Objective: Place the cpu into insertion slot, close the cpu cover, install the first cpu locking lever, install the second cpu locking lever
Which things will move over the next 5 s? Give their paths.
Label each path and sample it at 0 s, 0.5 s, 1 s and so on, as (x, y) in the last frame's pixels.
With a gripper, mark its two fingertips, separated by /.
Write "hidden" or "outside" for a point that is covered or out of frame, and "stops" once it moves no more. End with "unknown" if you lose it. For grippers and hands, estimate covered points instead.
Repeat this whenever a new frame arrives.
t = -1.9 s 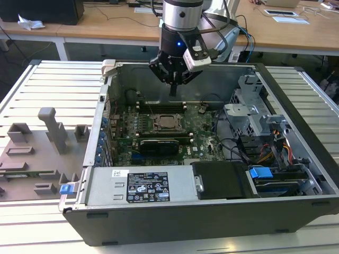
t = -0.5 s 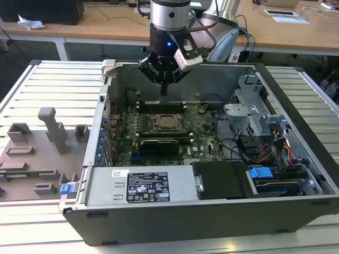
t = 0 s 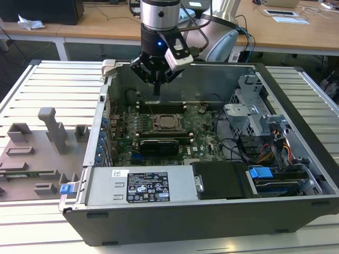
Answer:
gripper: (155, 95)/(155, 95) (151, 95)/(151, 95) (147, 95)/(147, 95) (146, 96)/(146, 96) (146, 96)/(146, 96) (146, 97)/(146, 97) (146, 98)/(146, 98) (146, 99)/(146, 99) (145, 100)/(145, 100) (143, 103)/(143, 103) (142, 103)/(142, 103)

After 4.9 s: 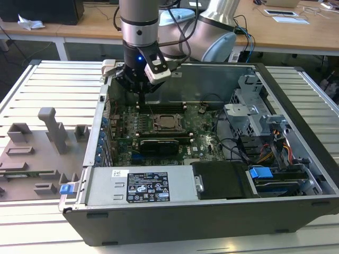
first metal CPU locking lever: (149, 105) (152, 106) (156, 107) (160, 108) (163, 109) (165, 110) (165, 110) (165, 110) (165, 111) (165, 112) (166, 114)
gripper: (142, 103)/(142, 103) (143, 101)/(143, 101) (148, 101)/(148, 101) (153, 101)/(153, 101) (160, 101)/(160, 101) (162, 103)/(162, 103) (162, 107)/(162, 107) (161, 109)/(161, 109) (163, 109)/(162, 109) (167, 111)/(167, 111) (169, 112)/(169, 112)

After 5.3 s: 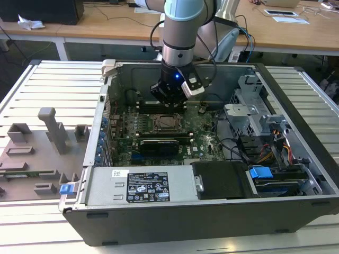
gripper: (170, 112)/(170, 112) (171, 113)/(171, 113) (171, 113)/(171, 113) (171, 112)/(171, 112) (171, 112)/(171, 112) (171, 117)/(171, 117) (171, 120)/(171, 120) (172, 113)/(172, 113) (173, 106)/(173, 106) stops

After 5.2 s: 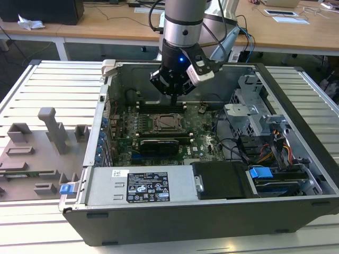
gripper: (173, 106)/(173, 106) (173, 107)/(173, 107) (173, 109)/(173, 109) (174, 113)/(173, 113) (173, 118)/(173, 118) (171, 113)/(171, 113) (169, 114)/(169, 114) (168, 117)/(168, 117) (168, 121)/(168, 121) (170, 122)/(170, 122) (169, 125)/(169, 126)

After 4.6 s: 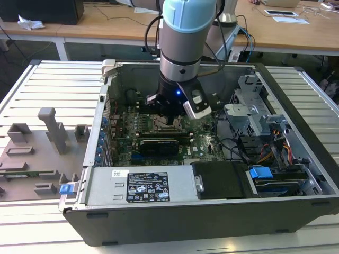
second metal CPU locking lever: (167, 124) (167, 126) (166, 129) stops
gripper: (170, 123)/(170, 123) (168, 126)/(168, 126) (164, 129)/(164, 129) (160, 132)/(160, 132) (157, 133)/(156, 133) (154, 133)/(153, 133) (152, 131)/(152, 131) (152, 130)/(151, 130) (152, 129)/(151, 129) (159, 126)/(159, 126) (165, 123)/(165, 123)

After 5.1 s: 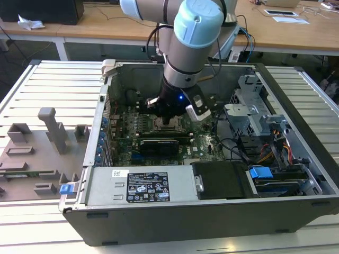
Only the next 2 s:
gripper: (166, 122)/(166, 122) (167, 123)/(167, 124) (168, 124)/(167, 124) (168, 116)/(168, 116) (169, 113)/(168, 113)

